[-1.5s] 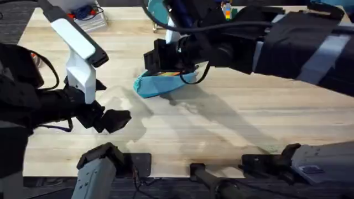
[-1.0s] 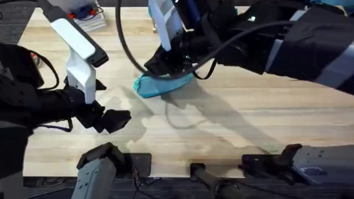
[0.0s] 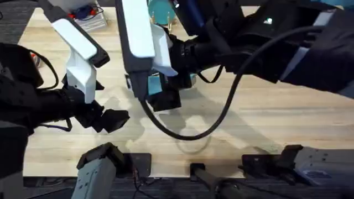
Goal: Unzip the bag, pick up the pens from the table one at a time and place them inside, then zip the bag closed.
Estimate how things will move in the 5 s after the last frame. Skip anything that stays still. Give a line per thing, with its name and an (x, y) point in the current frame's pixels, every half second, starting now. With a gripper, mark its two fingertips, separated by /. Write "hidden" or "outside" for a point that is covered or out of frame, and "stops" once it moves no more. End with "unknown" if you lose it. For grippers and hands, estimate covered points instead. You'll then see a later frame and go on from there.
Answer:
robot's left gripper: (105, 89)/(126, 109) (104, 89)/(125, 110) (113, 94)/(130, 114) (108, 92)/(124, 113) (88, 85)/(111, 102) (87, 85)/(110, 102) (97, 84)/(114, 104) stops
robot's right gripper: (146, 97)/(140, 61) (143, 104)/(135, 69) (145, 109)/(136, 75) (148, 112)/(139, 79) (148, 112)/(139, 79) (149, 112)/(138, 78) (149, 112)/(138, 78) (147, 111)/(137, 80) (147, 110)/(131, 84) (142, 103)/(124, 80) (140, 94)/(126, 76)

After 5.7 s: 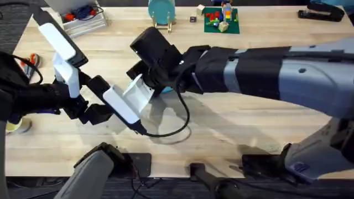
robot's left gripper: (97, 84)/(114, 104) (97, 84)/(114, 104) (97, 84)/(114, 104) (97, 84)/(114, 104) (97, 84)/(114, 104) (97, 83)/(114, 104) (106, 83)/(123, 103) (110, 72)/(127, 92) (116, 72)/(129, 87) (129, 70)/(139, 90) (145, 72)/(150, 86)
robot's right gripper: (134, 83)/(133, 83) (134, 83)/(134, 83) (133, 81)/(133, 81) (133, 76)/(133, 75) (133, 75)/(133, 75) (133, 76)/(133, 76) (134, 74)/(134, 74) (137, 71)/(137, 71) (139, 69)/(139, 69) stops

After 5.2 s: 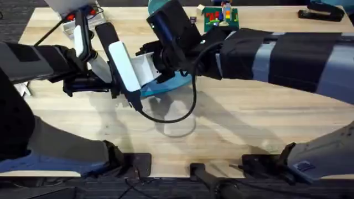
robot's left gripper: (147, 78)/(148, 79) (148, 79)/(148, 79) (147, 77)/(147, 77) (147, 77)/(147, 77) (149, 77)/(149, 77) (149, 76)/(149, 77) (148, 76)/(148, 77) (149, 77)/(149, 77) (147, 73)/(149, 80) (144, 65)/(151, 87) (134, 55)/(145, 77)
robot's right gripper: (139, 68)/(139, 68) (143, 66)/(143, 66) (161, 58)/(161, 58) (187, 49)/(187, 49) (198, 51)/(198, 51) (210, 54)/(210, 54) (214, 63)/(214, 63) (215, 54)/(228, 27) (221, 64)/(237, 36) (222, 64)/(237, 36) (222, 67)/(238, 40)

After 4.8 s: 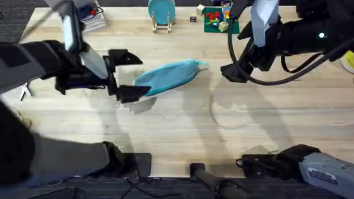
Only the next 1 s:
robot's left gripper: (143, 64)/(150, 85) (115, 54)/(137, 72) (99, 73)/(134, 84)
robot's right gripper: (222, 66)/(238, 38) (225, 72)/(240, 45) (234, 83)/(253, 58)

